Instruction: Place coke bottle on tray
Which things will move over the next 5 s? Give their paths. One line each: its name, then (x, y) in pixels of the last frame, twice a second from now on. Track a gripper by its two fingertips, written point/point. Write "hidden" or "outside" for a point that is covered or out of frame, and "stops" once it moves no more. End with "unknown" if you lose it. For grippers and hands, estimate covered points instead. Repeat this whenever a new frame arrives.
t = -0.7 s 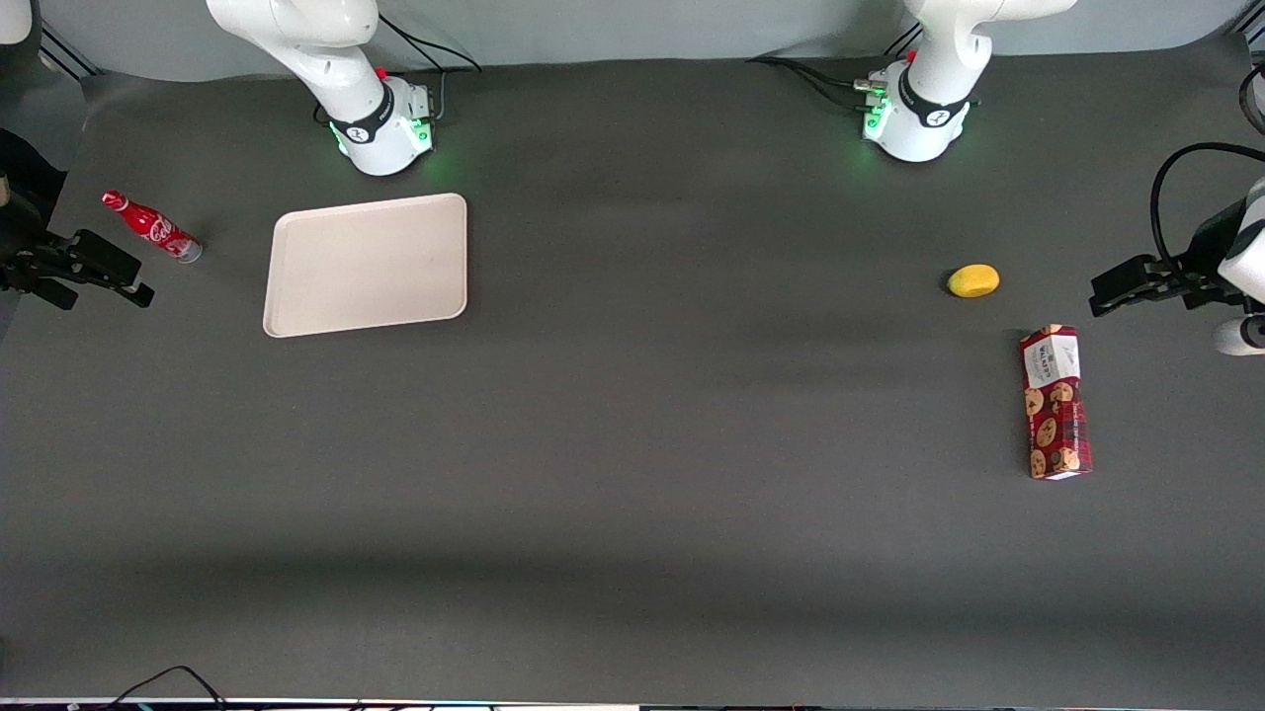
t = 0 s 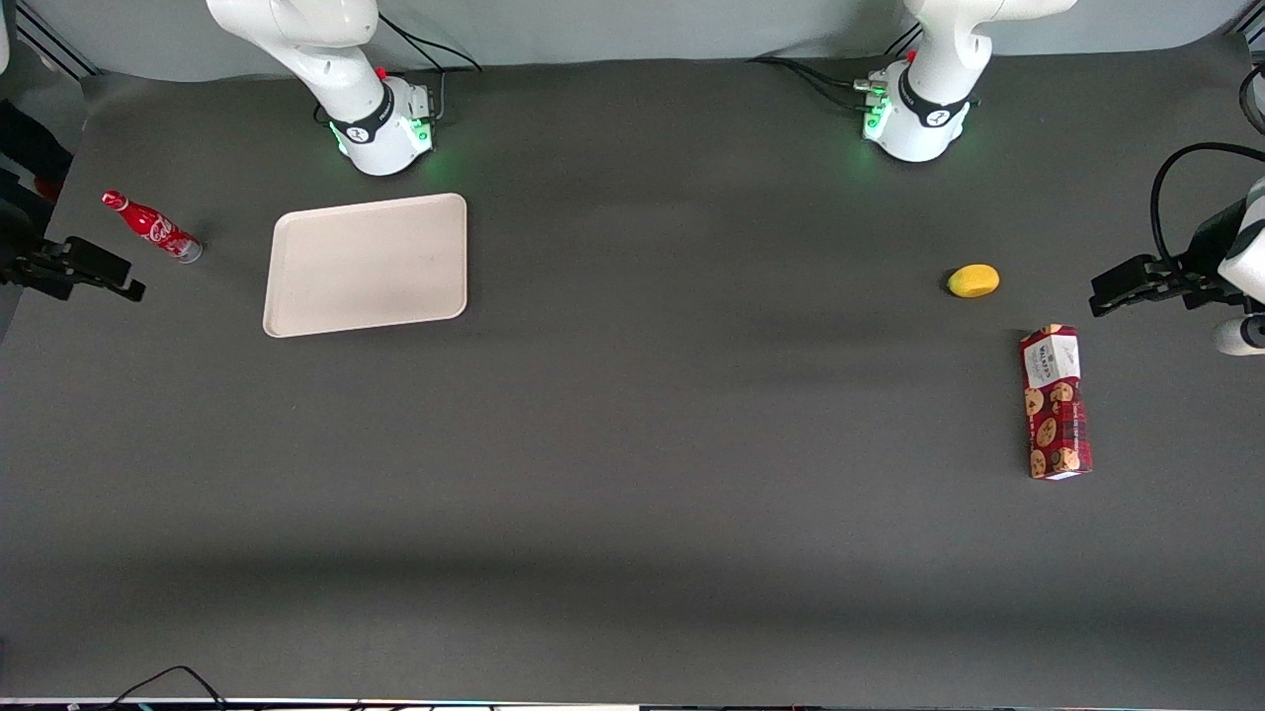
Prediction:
red coke bottle: (156, 229) (156, 229) (156, 229) (156, 229) (156, 229) (156, 229) (146, 228) (129, 228) (78, 225) (72, 233) (144, 247)
gripper: (72, 293)/(138, 295) (23, 257)/(87, 257) (29, 231)/(83, 227) (80, 212)/(128, 209) (100, 207)/(146, 205) (116, 209)/(141, 208) (120, 210)/(137, 209) (106, 209)/(123, 207) (26, 200)/(47, 198) outside/(6, 197) (94, 226)/(117, 224)

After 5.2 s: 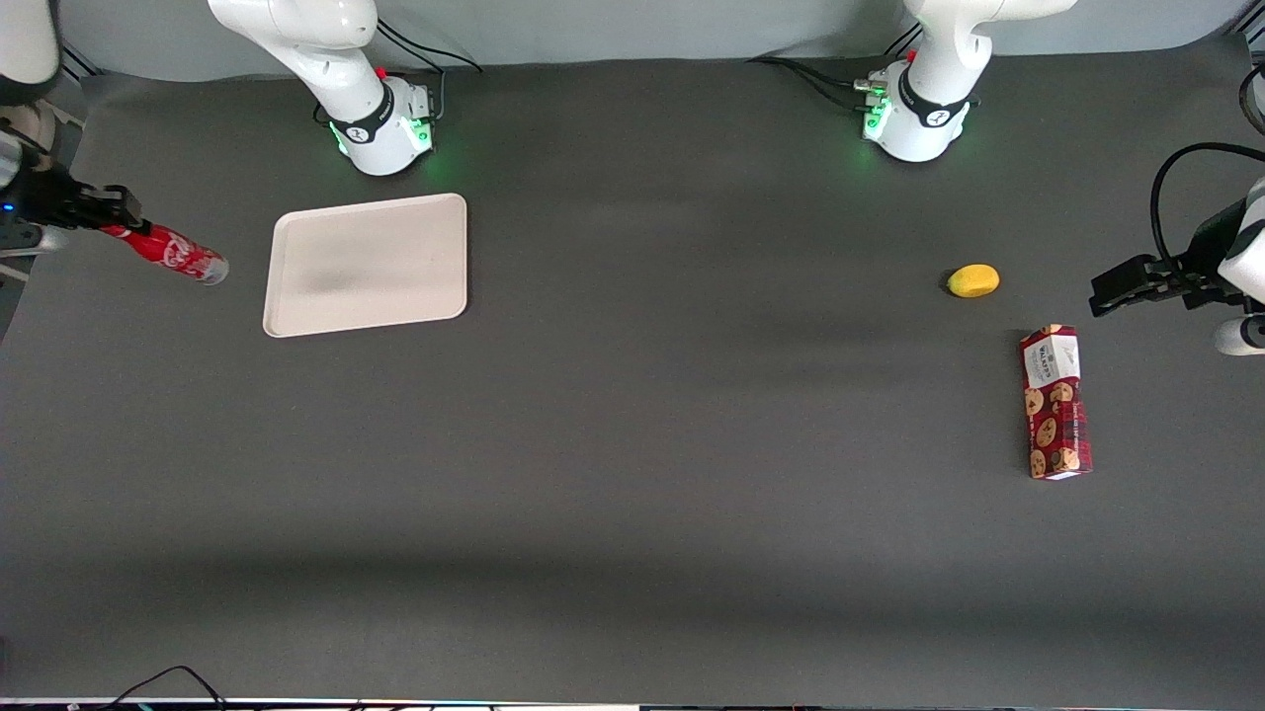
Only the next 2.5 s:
red coke bottle: (174, 251) (248, 262) (280, 277) stops
gripper: (125, 232)/(147, 230) (209, 244)/(228, 243) (244, 257)/(261, 257) (242, 261)/(267, 260) (194, 268)/(247, 267) (97, 289)/(160, 289)

